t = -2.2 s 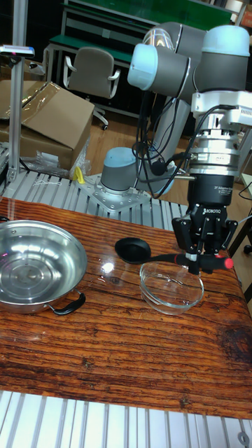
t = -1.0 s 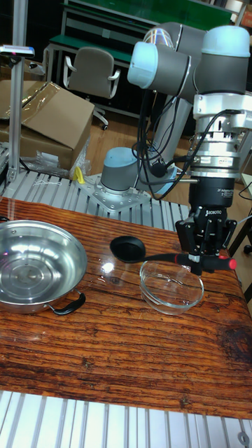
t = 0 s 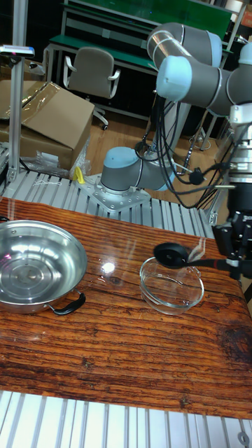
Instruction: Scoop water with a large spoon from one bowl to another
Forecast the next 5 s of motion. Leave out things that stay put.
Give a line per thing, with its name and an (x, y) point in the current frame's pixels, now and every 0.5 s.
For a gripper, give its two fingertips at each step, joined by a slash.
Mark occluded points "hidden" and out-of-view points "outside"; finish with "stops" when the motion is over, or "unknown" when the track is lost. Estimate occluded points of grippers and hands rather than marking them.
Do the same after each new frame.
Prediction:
black ladle with red tip: (207, 263) (220, 268) (221, 272) (220, 274) (218, 276) (216, 275) (214, 271) (210, 267) (210, 264) (210, 262) (211, 260)
black two-finger gripper: (235, 278)/(249, 276) (247, 283)/(251, 282) (248, 288)/(251, 286) (246, 292)/(251, 289) (244, 295)/(251, 291) (241, 294)/(251, 289) (238, 292)/(250, 287) (235, 290)/(248, 284) (235, 287)/(248, 281) (238, 285)/(249, 278) (240, 283)/(250, 274)

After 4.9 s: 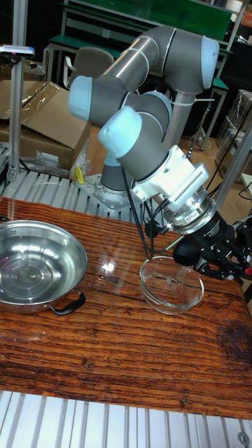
black ladle with red tip: (211, 261) (212, 259) (213, 257) (212, 257) (202, 258) (180, 260) (159, 263) (133, 259) (112, 255) (109, 259) (107, 264)
black two-finger gripper: (240, 283)/(250, 275) (241, 281)/(251, 272) (243, 278)/(251, 270) (242, 278)/(251, 270) (231, 281)/(241, 273) (207, 285)/(218, 280) (182, 290)/(194, 286) (147, 288)/(160, 286) (117, 286)/(130, 286) (112, 289)/(125, 290) (107, 293)/(121, 294)

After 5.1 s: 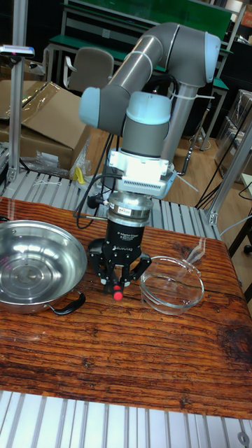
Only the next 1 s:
black ladle with red tip: (106, 265) (105, 268) (104, 271)
black two-finger gripper: (106, 294)/(120, 294) (105, 300)/(118, 301) (103, 307)/(117, 307)

